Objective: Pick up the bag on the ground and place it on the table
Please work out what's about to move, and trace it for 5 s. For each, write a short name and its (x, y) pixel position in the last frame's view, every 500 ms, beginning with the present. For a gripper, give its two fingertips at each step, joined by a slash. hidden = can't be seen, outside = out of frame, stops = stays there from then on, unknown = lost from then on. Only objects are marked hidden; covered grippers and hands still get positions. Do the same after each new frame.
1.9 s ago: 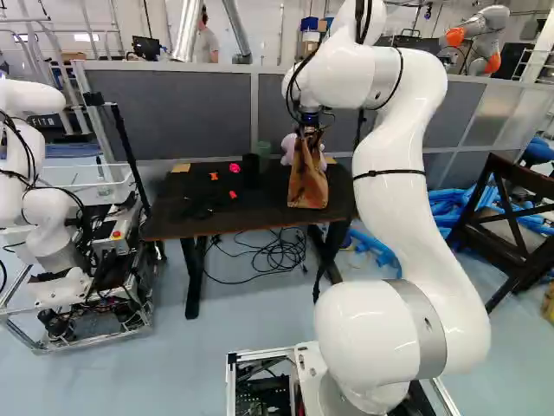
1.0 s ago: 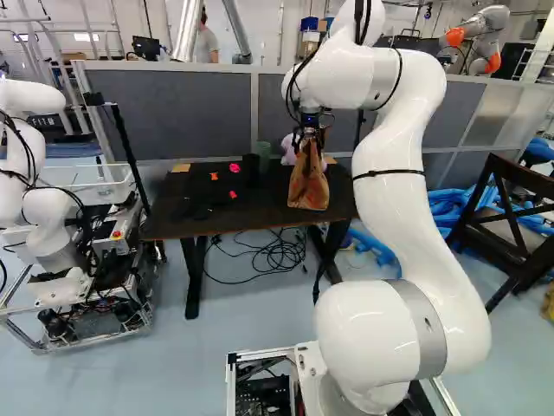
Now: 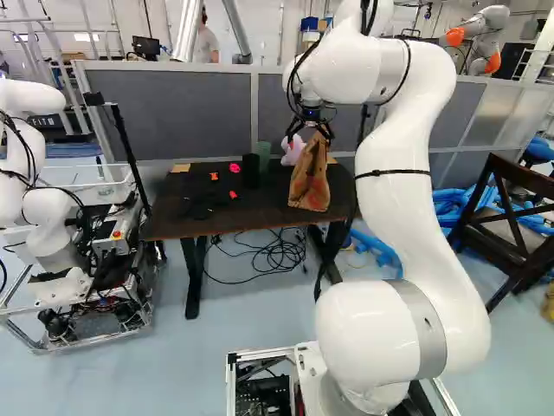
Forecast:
brown paper bag: (310, 175) (311, 173) (311, 173) (311, 173) (311, 173) (311, 173) (309, 170) (307, 167) (305, 162) (302, 155) (300, 152)
robot's right gripper: (293, 150)/(323, 152) (294, 142)/(325, 145) (297, 137)/(329, 140) (299, 133)/(333, 135) (301, 129)/(338, 130) (300, 121)/(339, 122) stops

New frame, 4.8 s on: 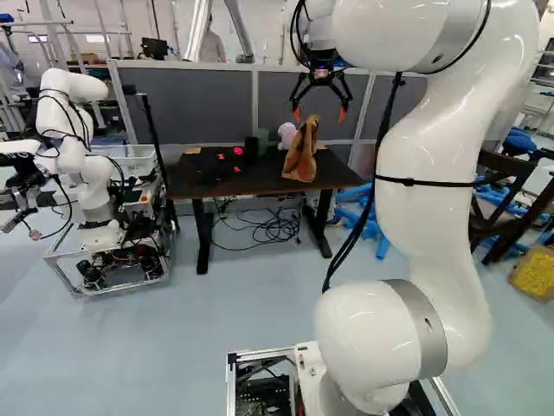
robot's right gripper: (300, 121)/(339, 122) (300, 121)/(339, 122) (300, 121)/(339, 122) (299, 123)/(337, 124) (297, 126)/(334, 128) (293, 132)/(329, 135) (289, 139)/(324, 143) (285, 148)/(319, 152) (283, 158)/(316, 161) (282, 168)/(317, 169) (283, 175)/(319, 176)

